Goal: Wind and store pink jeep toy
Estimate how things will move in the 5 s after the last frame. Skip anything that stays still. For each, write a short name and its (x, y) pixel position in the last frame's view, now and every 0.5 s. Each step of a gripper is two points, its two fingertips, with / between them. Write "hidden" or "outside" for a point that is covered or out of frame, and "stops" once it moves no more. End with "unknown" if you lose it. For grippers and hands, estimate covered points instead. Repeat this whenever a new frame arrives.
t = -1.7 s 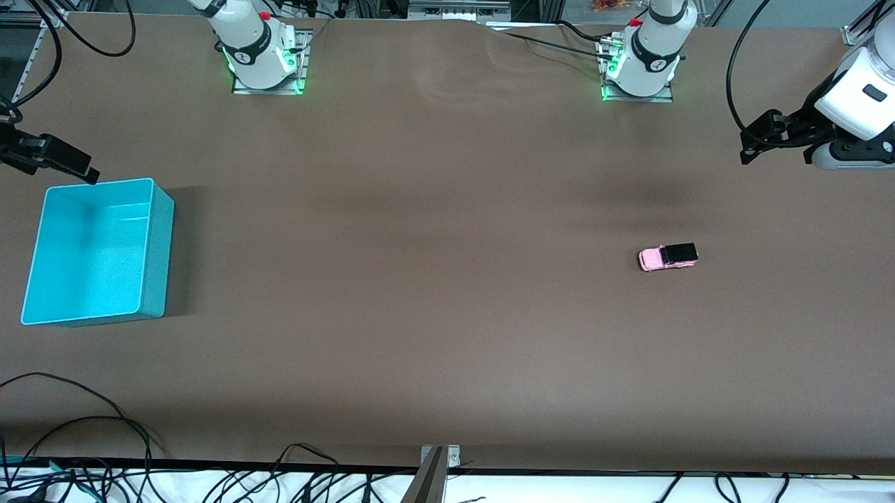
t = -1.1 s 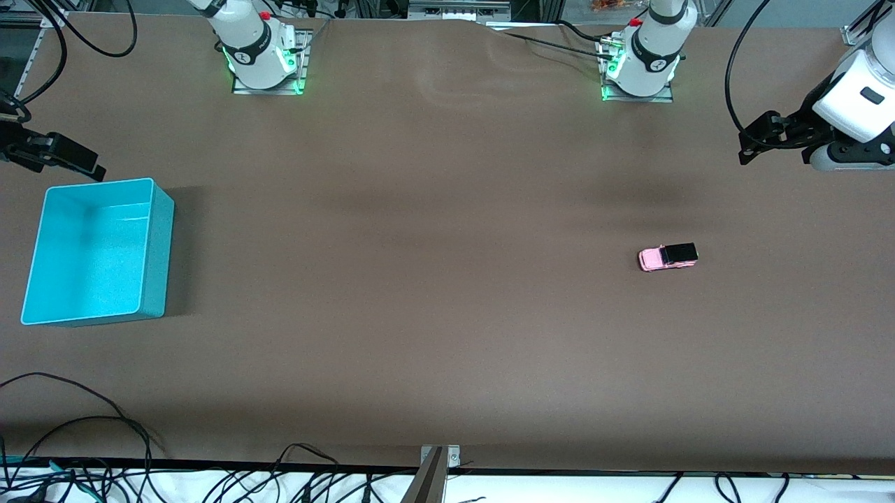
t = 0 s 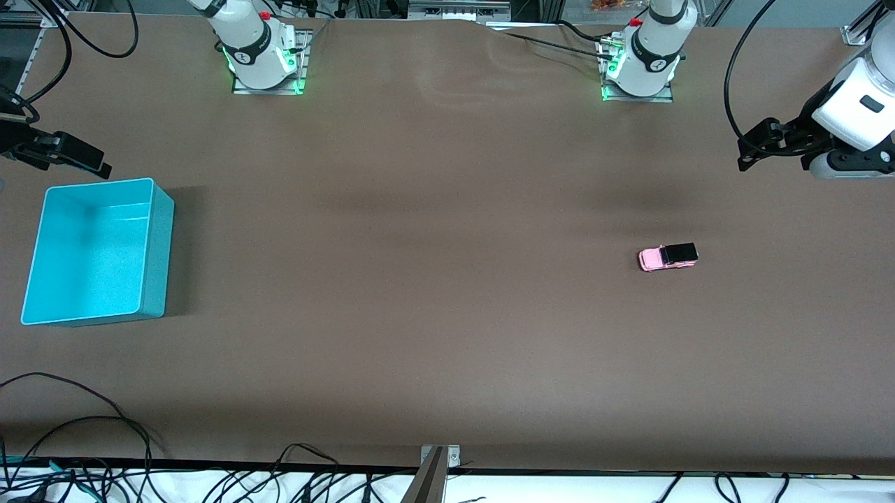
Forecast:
robot's left gripper: (743, 165)/(801, 164) (754, 169)/(810, 166) (760, 168)/(817, 165) (762, 168)/(818, 165) (762, 168)/(819, 165) (762, 168)/(819, 165) (763, 168)/(819, 165) (763, 168)/(819, 165) (763, 168)/(820, 165) (764, 168)/(820, 165) (771, 168)/(828, 163)

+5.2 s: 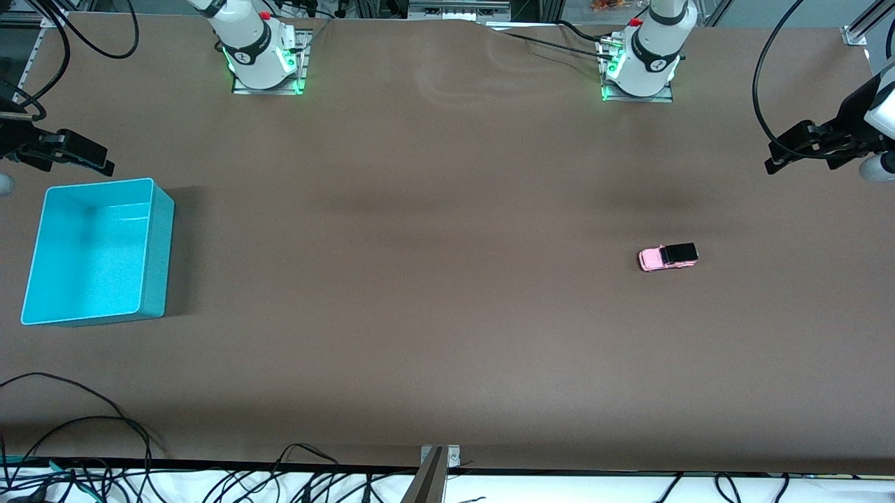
pink toy jeep: (668, 257) (668, 257) (668, 257) (668, 257) (668, 257) (668, 257) (668, 257) (668, 257) (668, 259) (670, 264) (651, 264)
robot's left gripper: (770, 167)/(826, 163) (754, 179)/(807, 175) (724, 212)/(770, 207) (694, 236)/(735, 232) (672, 246)/(709, 242) (663, 239)/(700, 246) (667, 232)/(691, 261) (673, 240)/(687, 274) (670, 243)/(682, 275) (672, 253)/(676, 272) (659, 256)/(661, 275)

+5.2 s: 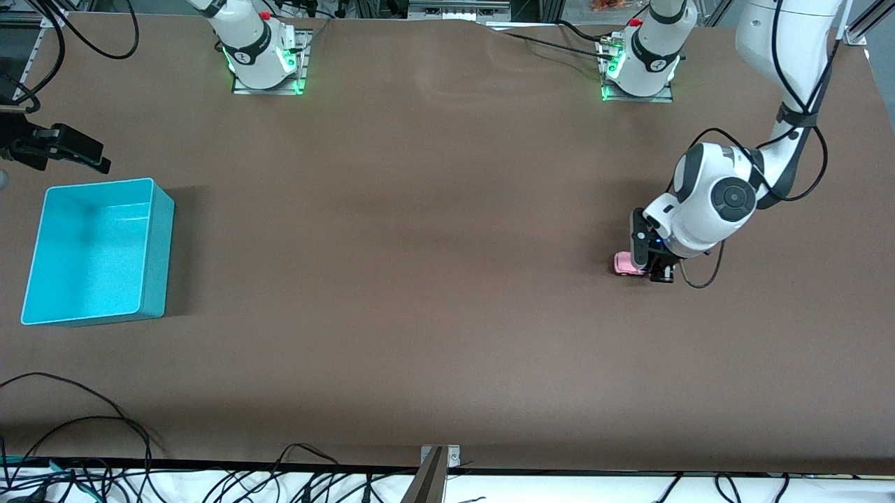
pink toy jeep: (643, 264) (625, 258) (633, 260) (657, 263) (689, 264) (714, 264) (719, 264) (693, 263) (652, 262) (571, 260) (461, 258)
robot's left gripper: (648, 255)/(648, 274) (630, 250)/(630, 268) (638, 251)/(639, 269) (662, 252)/(664, 271) (692, 253)/(694, 272) (723, 254)/(726, 273) (720, 249)/(724, 273) (718, 244)/(723, 278) (746, 231)/(757, 269) (778, 246)/(795, 286) (783, 251)/(806, 293)

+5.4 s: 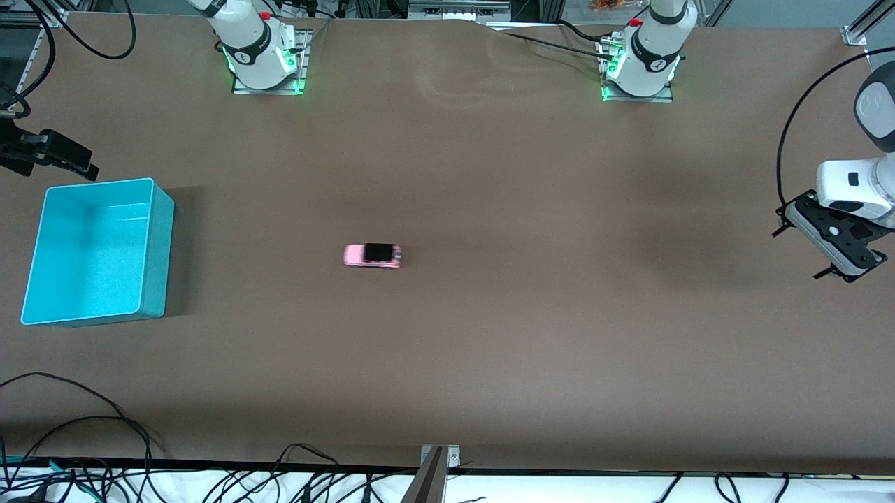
pink toy jeep: (373, 256) (248, 250) (197, 247) (197, 247) (197, 247) (197, 247) (196, 249) (185, 252) (150, 236) (116, 220) (110, 219)
robot's left gripper: (779, 235)/(817, 273) (776, 207)/(826, 232) (759, 194)/(811, 209) (760, 190)/(817, 200) (758, 189)/(814, 196) (756, 186)/(812, 191) (755, 181)/(811, 184) (759, 181)/(815, 184) (765, 181)/(822, 184) stops
robot's right gripper: (33, 171)/(93, 175) (43, 176)/(102, 180) (59, 196)/(117, 198) (115, 236)/(167, 223) (150, 252)/(189, 225) (173, 257)/(192, 222) (200, 268)/(210, 237) (195, 268)/(202, 250) (170, 241)/(176, 220) (109, 224)/(114, 203) (120, 229)/(125, 209)

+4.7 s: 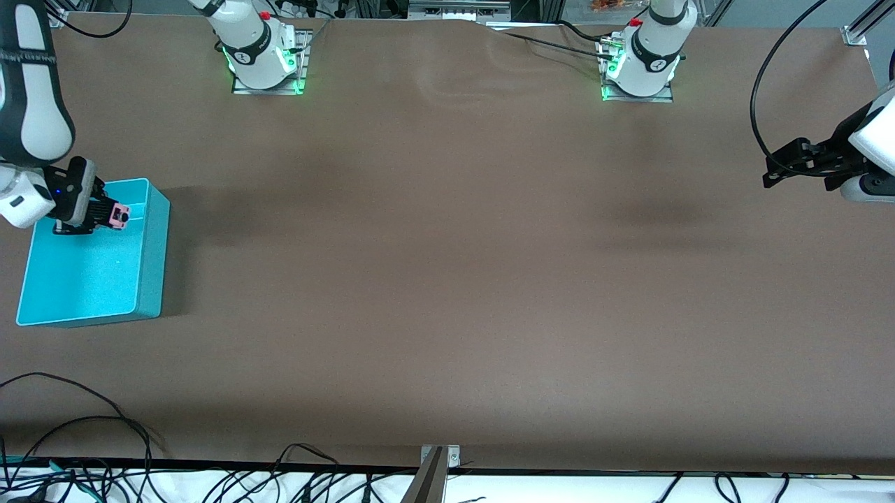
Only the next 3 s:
pink toy jeep: (102, 214) (116, 222) (127, 230) stops
robot's right gripper: (110, 225)/(114, 205) (125, 232)/(129, 213) (123, 252)/(131, 219) (89, 234)/(115, 194) (57, 205)/(106, 168) (53, 149)/(118, 138) (26, 122)/(94, 121)

